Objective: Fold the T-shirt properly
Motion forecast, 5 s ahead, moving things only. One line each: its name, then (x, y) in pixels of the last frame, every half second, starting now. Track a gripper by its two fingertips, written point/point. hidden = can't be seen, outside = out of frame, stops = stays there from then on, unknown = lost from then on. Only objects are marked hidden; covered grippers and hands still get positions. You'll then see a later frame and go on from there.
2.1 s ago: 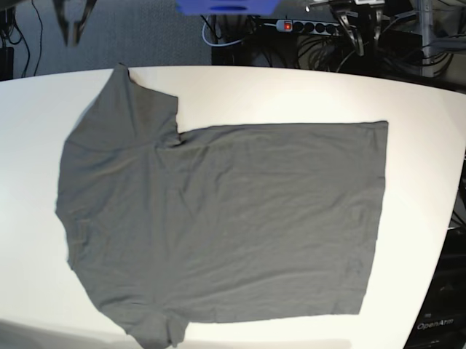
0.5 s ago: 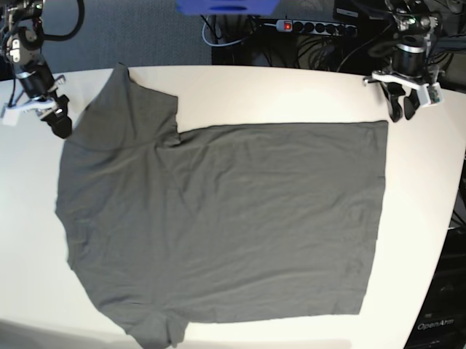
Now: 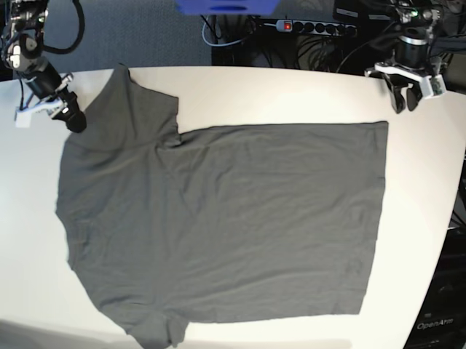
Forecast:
robot's left gripper: (409, 110)/(397, 112) (417, 108)/(405, 110) (417, 107)/(405, 109) (402, 102)/(391, 103) (438, 84)/(432, 86) (425, 89)/(424, 90) (432, 81)/(423, 84) (431, 89)/(422, 92) (433, 92)/(414, 99) (415, 108)/(399, 113) (398, 120)/(383, 124)
robot's right gripper: (80, 131)/(76, 125) (88, 136)/(84, 130) (95, 141)/(94, 140) (95, 139)/(95, 138) (100, 136)/(99, 135) stops

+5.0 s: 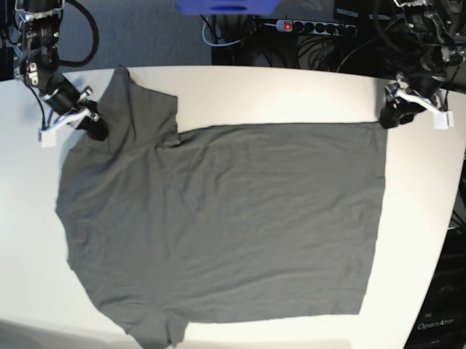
grey T-shirt: (211, 214) (211, 214) (211, 214) (216, 207) (225, 200) (227, 208) (225, 225) (225, 233) (226, 238) stops
robot's left gripper: (398, 120)/(383, 124) (380, 133)/(365, 137) (373, 133)/(370, 133) (374, 122)/(372, 122) (391, 118)/(389, 118) (413, 150)/(411, 150) (396, 190)/(394, 190) (396, 200)/(394, 201) (407, 194)/(405, 194) (407, 197)/(405, 197) (401, 201)/(399, 201)
robot's right gripper: (102, 136)/(102, 135) (102, 135)/(102, 135) (102, 135)/(102, 135) (105, 131)/(104, 131) (108, 140)/(107, 140) (109, 165)/(108, 165) (104, 199)/(104, 199) (102, 218)/(102, 218) (103, 233)/(102, 233) (109, 242)/(109, 242) (116, 248)/(115, 248)

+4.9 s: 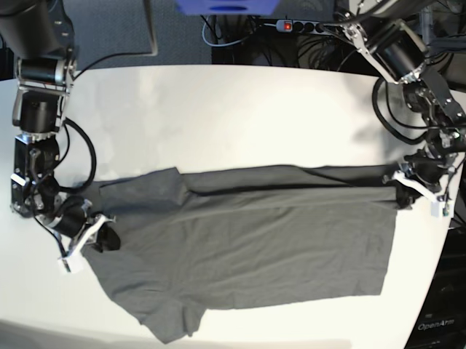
grey T-shirt: (226, 240) (226, 240) (226, 240) (226, 240) (226, 240) (226, 240) (224, 238) (217, 233) stops
robot's left gripper: (404, 203)/(401, 203) (393, 194)/(390, 194) (414, 205)/(401, 207) (406, 174)/(394, 177) (415, 195)/(402, 199) (385, 189)/(373, 191) (378, 170)/(366, 172) (387, 184)/(374, 185) (390, 204)/(377, 204) (387, 194)/(374, 193) (381, 184)/(368, 183)
robot's right gripper: (117, 248)/(116, 248) (118, 247)/(110, 248) (99, 229)/(90, 232) (116, 203)/(106, 206) (120, 219)/(107, 222) (125, 215)/(111, 218) (118, 201)/(104, 202) (114, 188)/(99, 190) stops

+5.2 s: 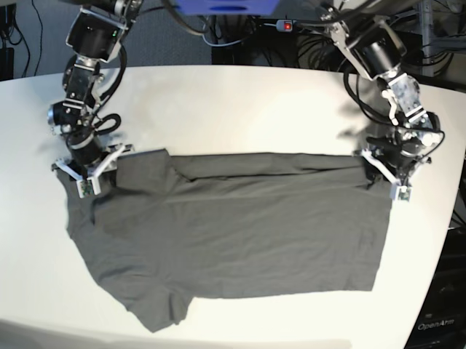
grey T-shirt: (217, 228) (211, 206) (209, 194) (207, 182) (207, 175) (206, 171) stops
robot's left gripper: (384, 175)/(371, 174) (381, 151)/(368, 149) (378, 137)/(365, 134) (377, 130)/(363, 127) (380, 124)/(366, 121) (392, 140)/(377, 137) (427, 159)/(412, 156) (433, 151)/(419, 151) (430, 148)/(416, 148) (456, 172)/(426, 173) (448, 172)/(420, 173)
robot's right gripper: (110, 182)/(96, 184) (94, 150)/(79, 153) (98, 127)/(82, 130) (86, 112)/(71, 114) (80, 103)/(64, 105) (69, 122)/(53, 123) (41, 149)/(25, 150) (47, 126)/(32, 126) (43, 141)/(27, 141) (41, 180)/(17, 179) (41, 214)/(20, 212)

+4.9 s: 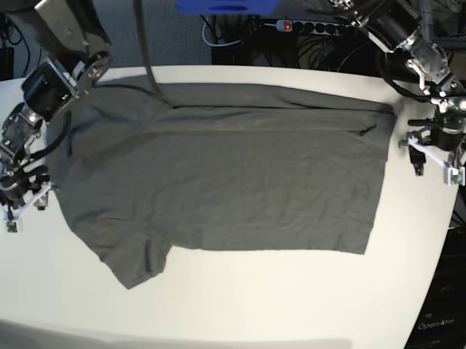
robot's left gripper: (447, 173)/(420, 173) (448, 172)/(420, 172) (448, 171)/(420, 171) (448, 171)/(420, 172) (446, 171)/(418, 172) (445, 173)/(417, 173) (447, 186)/(415, 188) (433, 208)/(398, 212) (407, 228)/(376, 235) (375, 241)/(345, 248) (400, 234)/(369, 246)
robot's right gripper: (40, 208)/(18, 206) (53, 224)/(33, 219) (60, 218)/(43, 210) (62, 212)/(46, 203) (72, 213)/(56, 205) (81, 213)/(68, 206) (78, 207)/(77, 206) stops

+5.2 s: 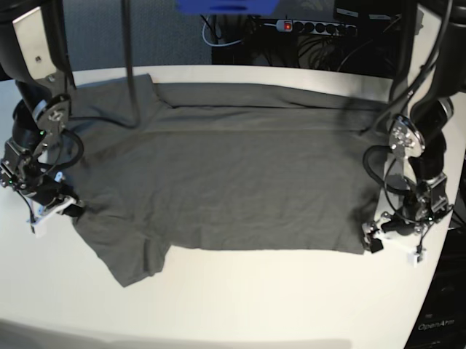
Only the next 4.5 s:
grey T-shirt: (206, 171) (206, 171) (206, 171) (206, 171) (206, 170) (206, 169) (205, 164) (204, 156) (203, 150) (201, 143)
robot's left gripper: (398, 235)/(367, 246) (367, 245)/(334, 251) (353, 244)/(320, 247) (345, 240)/(335, 240) (357, 236)/(355, 237) (349, 231)/(347, 231) (354, 225)/(351, 224) (364, 221)/(362, 220) (375, 225)/(372, 224) (372, 209)/(369, 208)
robot's right gripper: (76, 204)/(75, 203) (76, 204)/(75, 203) (76, 204)/(75, 203) (76, 204)/(75, 203) (75, 205)/(74, 205) (76, 211)/(75, 210) (59, 205)/(58, 205) (52, 193)/(50, 193) (43, 195)/(42, 195) (39, 171)/(37, 171)

